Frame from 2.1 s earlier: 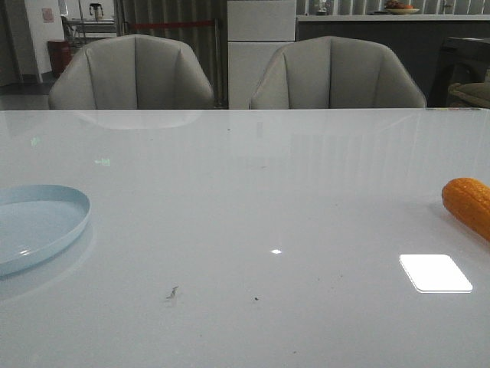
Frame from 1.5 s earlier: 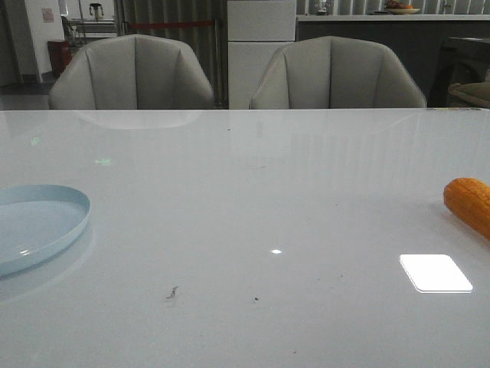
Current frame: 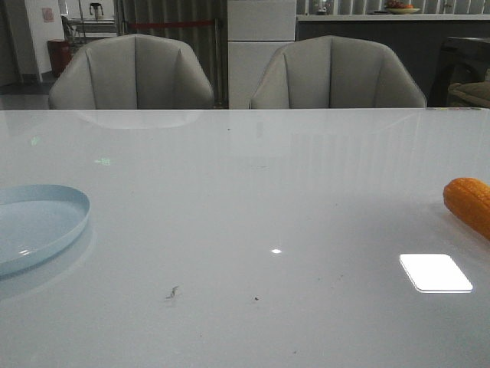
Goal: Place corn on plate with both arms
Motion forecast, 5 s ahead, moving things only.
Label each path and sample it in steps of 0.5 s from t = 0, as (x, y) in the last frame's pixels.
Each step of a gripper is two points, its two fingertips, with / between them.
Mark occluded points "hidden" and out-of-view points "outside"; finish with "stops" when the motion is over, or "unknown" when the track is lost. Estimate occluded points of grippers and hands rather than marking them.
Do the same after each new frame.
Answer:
light blue plate: (6, 229) (6, 229) (6, 229) (6, 229) (6, 229) (12, 225) (45, 207) (122, 161) (216, 155) (249, 214) (247, 218)
robot's left gripper: outside outside outside outside outside outside outside (50, 142)/(59, 140) (166, 149)/(174, 146) (184, 220)/(192, 218) (183, 218)/(192, 215)

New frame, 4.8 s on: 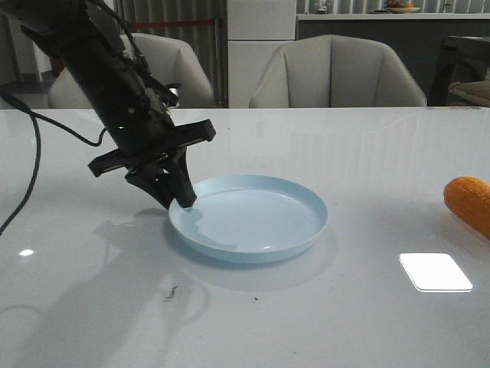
orange corn cob: (481, 212) (481, 212) (481, 212) (481, 212) (481, 212) (481, 211) (484, 211) (479, 200) (424, 146) (329, 103) (258, 164)
robot's left gripper: (185, 217)/(193, 215) (168, 178)/(193, 175) (131, 70)/(165, 73) outside outside outside outside outside outside outside outside
robot's right gripper: outside outside outside outside outside outside (478, 168)/outside (478, 239)/outside (459, 213)/outside (300, 105)/(332, 110) (218, 179)/(252, 182)

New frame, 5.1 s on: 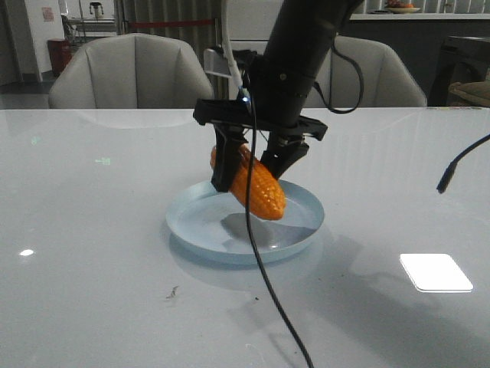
orange corn cob: (249, 182) (247, 210) (241, 211) (238, 212) (241, 212) stops
robot's right gripper: (219, 197)/(254, 199) (215, 206)/(260, 209) (248, 67)/(292, 76) outside outside outside outside stops

